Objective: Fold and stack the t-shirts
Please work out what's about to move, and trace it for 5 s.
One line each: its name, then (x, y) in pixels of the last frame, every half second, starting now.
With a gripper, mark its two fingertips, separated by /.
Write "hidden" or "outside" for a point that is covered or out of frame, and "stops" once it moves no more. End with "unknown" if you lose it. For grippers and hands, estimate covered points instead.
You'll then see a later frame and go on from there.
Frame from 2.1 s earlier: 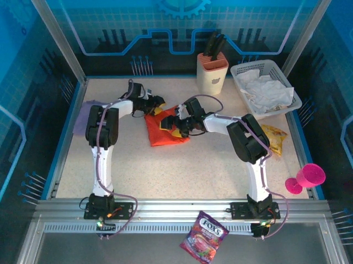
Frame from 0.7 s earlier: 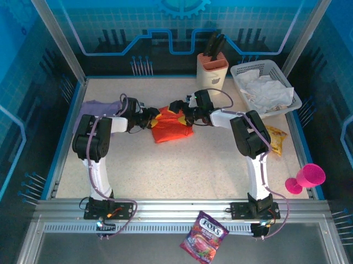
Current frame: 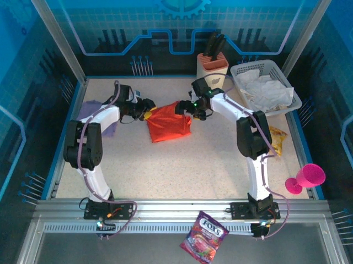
robot's left gripper: (151, 114)/(156, 108) (148, 124)/(152, 118) (145, 128)/(149, 122) (145, 129)/(149, 123) (145, 130)/(149, 124) (145, 131)/(149, 125) (144, 132)/(148, 127) (144, 132)/(150, 127) (148, 129)/(153, 123) (150, 127)/(155, 122) (154, 126)/(158, 122)
robot's right gripper: (177, 114)/(193, 118) (177, 120)/(190, 122) (176, 121)/(187, 123) (177, 119)/(193, 121) (174, 119)/(187, 120) (178, 122)/(182, 122) (177, 124)/(182, 125) (176, 122)/(188, 125) (179, 120)/(192, 123) stops

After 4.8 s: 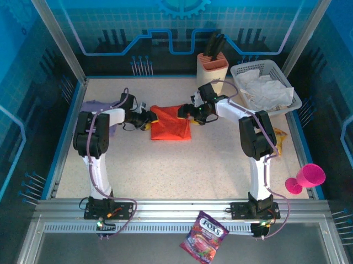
red t-shirt: (170, 123) (173, 123) (169, 126) (158, 129) (140, 126) (127, 120) (114, 114) (109, 112) (106, 112) (104, 113) (103, 116)
robot's left gripper: (154, 126)/(158, 121) (157, 125)/(158, 125) (152, 127)/(152, 127) (142, 129)/(143, 129) (123, 118)/(124, 118) (109, 111)/(109, 111) (103, 103)/(104, 103) (99, 101)/(99, 101) (95, 99)/(96, 99) (89, 103)/(89, 103) (83, 107)/(83, 107)
robot's right gripper: (178, 118)/(190, 122) (180, 119)/(191, 124) (184, 116)/(195, 121) (185, 117)/(196, 122) (185, 121)/(195, 126) (185, 123)/(195, 128) (183, 125)/(194, 129) (183, 126)/(194, 131) (183, 127)/(193, 131) (183, 128)/(193, 133) (180, 130)/(191, 134)

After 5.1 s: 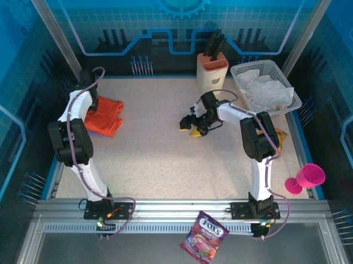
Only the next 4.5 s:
red t-shirt: (103, 116) (100, 117) (99, 117) (98, 116) stops
robot's left gripper: (82, 107)/(82, 107) (80, 111)/(80, 111) (78, 113)/(79, 113) (70, 114)/(85, 115) (69, 104)/(89, 98) (101, 127)/(120, 123) (109, 129)/(127, 127) (115, 128)/(133, 127) (114, 124)/(132, 123) (115, 123)/(133, 123)
robot's right gripper: (180, 130)/(190, 135) (180, 131)/(190, 135) (180, 131)/(190, 136) (180, 132)/(191, 136) (181, 128)/(193, 131) (201, 120)/(217, 121) (213, 123)/(231, 121) (224, 118)/(243, 116) (228, 128)/(247, 125) (227, 124)/(246, 121)

